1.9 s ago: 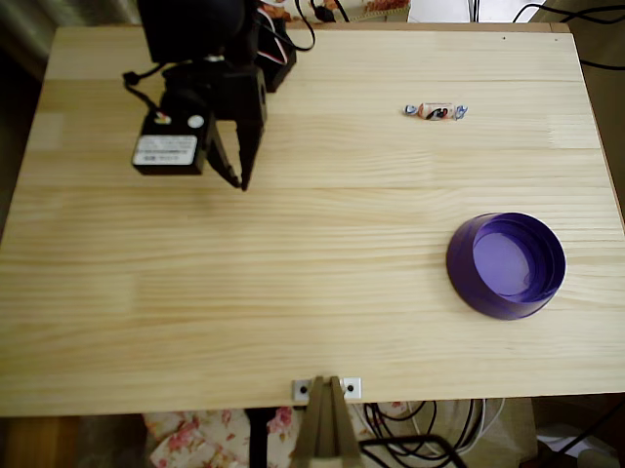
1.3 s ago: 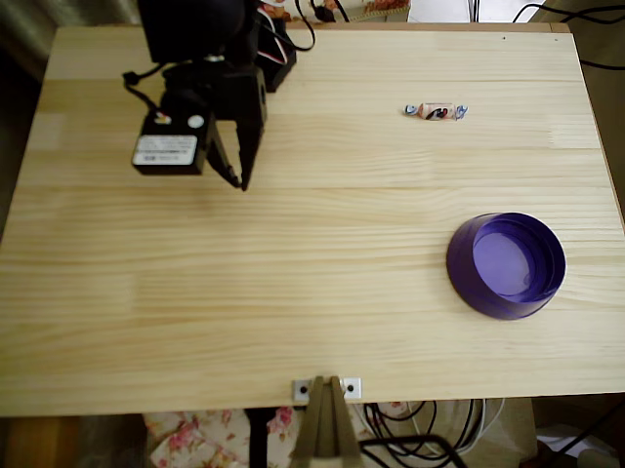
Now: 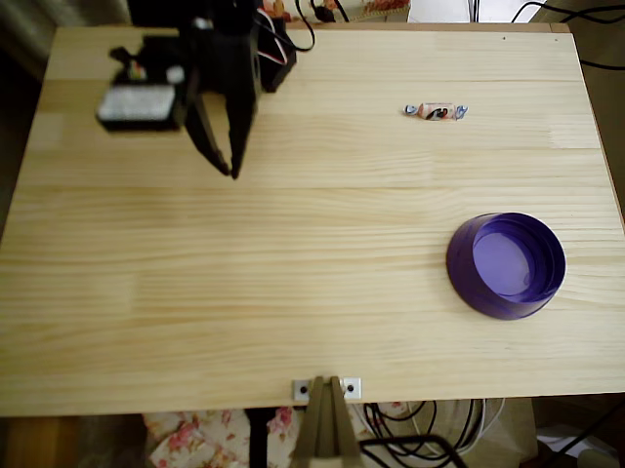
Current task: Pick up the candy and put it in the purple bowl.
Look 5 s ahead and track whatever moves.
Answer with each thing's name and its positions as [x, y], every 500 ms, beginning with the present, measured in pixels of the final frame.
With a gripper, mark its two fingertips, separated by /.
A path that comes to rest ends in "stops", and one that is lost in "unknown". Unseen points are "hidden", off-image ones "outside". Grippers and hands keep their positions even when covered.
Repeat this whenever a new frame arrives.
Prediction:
gripper: [232, 178]/[232, 178] [279, 94]/[279, 94] [434, 61]/[434, 61] [504, 63]/[504, 79] [450, 93]/[444, 113] [454, 77]/[448, 98] [458, 77]/[452, 100] [452, 88]/[446, 109] [448, 98]/[444, 114] [442, 102]/[439, 112] [443, 106]/[441, 114]

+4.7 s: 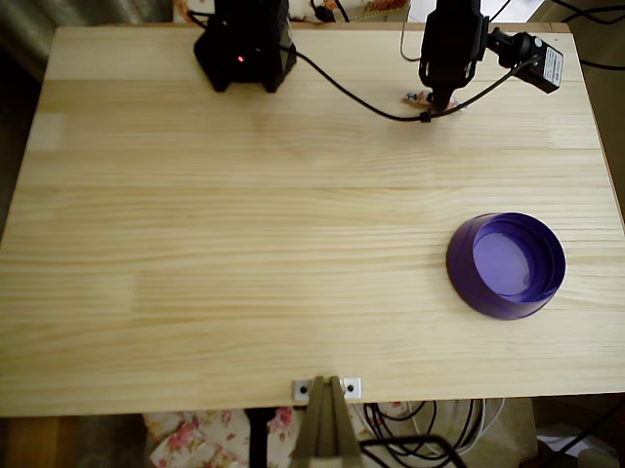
wrapped candy: [436, 101] [453, 120] [528, 164] [537, 225] [515, 255] [506, 267] stops
gripper: [443, 102]/[441, 110] [462, 122]/[458, 130] [544, 164]/[537, 174] [552, 235]/[545, 244] [533, 266]/[523, 276] [521, 254]/[515, 261] [450, 264]/[450, 264] [252, 237]/[252, 237] [178, 172]/[178, 172] [179, 160]/[179, 160] [209, 172]/[209, 172]

